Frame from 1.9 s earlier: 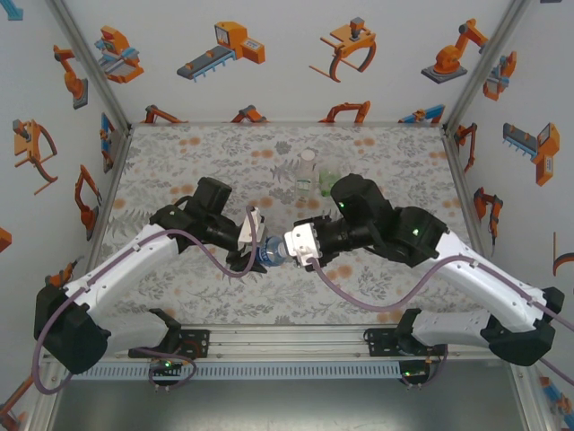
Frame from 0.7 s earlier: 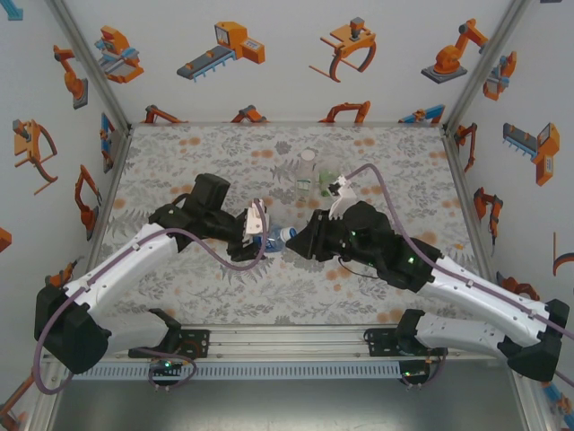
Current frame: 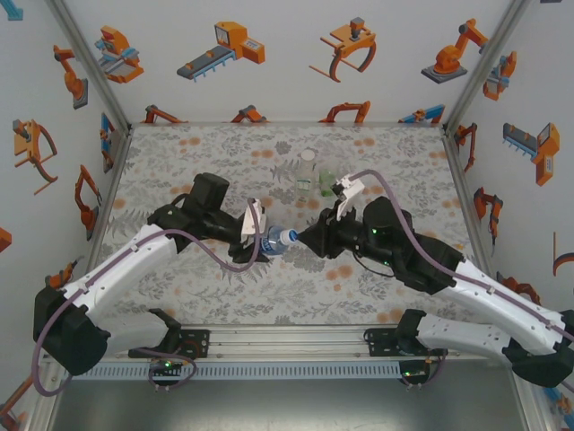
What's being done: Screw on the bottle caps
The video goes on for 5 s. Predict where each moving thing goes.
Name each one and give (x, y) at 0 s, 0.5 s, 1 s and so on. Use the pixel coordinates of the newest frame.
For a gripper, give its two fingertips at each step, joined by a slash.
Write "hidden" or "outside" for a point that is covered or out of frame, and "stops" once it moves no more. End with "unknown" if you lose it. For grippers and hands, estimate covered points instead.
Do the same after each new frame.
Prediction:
blue-label water bottle: (274, 241) (277, 245) (276, 250) (278, 246) (298, 214) (306, 207) (303, 233) (301, 243) (300, 246) (300, 244) (305, 228)
blue and white bottle cap: (290, 236) (289, 239) (286, 243) (288, 238) hidden (320, 188) (314, 218) (311, 229) (309, 231) (310, 230) (315, 211)
robot's left gripper: (279, 236)/(275, 256) (292, 243)/(281, 263) (295, 251)/(280, 272) (298, 246)/(284, 267) (311, 205)/(314, 225) (313, 200)/(320, 220) (320, 236)/(312, 258) (317, 248)/(305, 269) (317, 248)/(305, 269) (318, 247)/(305, 268) (325, 227)/(320, 250)
robot's right gripper: (299, 219)/(307, 214) (285, 229)/(290, 206) (281, 246)/(278, 228) (281, 237)/(281, 218) (301, 173)/(312, 164) (304, 171)/(321, 160) (311, 209)/(320, 185) (298, 228)/(299, 211) (300, 226)/(302, 205) (300, 224)/(301, 208) (303, 203)/(308, 189)

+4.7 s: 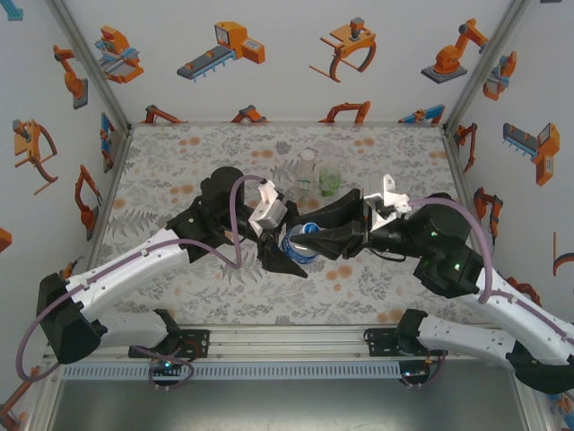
blue-label water bottle: (300, 244) (309, 216) (308, 202) (294, 189) (283, 179) (278, 180) stops
blue and white bottle cap: (310, 230) (318, 198) hidden hidden hidden hidden hidden hidden (275, 170) stops
robot's left gripper: (318, 246)/(306, 268) (324, 212)/(327, 233) (306, 184)/(323, 213) (251, 181)/(277, 208) (216, 197)/(247, 209) (210, 204)/(242, 214) (210, 207)/(242, 216) (205, 204)/(236, 209) (191, 199)/(223, 202) (173, 200)/(204, 201) (169, 207)/(198, 207)
robot's right gripper: (299, 223)/(301, 207) (303, 186)/(312, 174) (301, 166)/(313, 159) (288, 153)/(298, 147) (271, 153)/(280, 147) (265, 156)/(273, 151) (262, 156)/(275, 148) (280, 125)/(299, 114) (346, 150)/(380, 142) (384, 194)/(416, 195) (387, 205)/(417, 209)

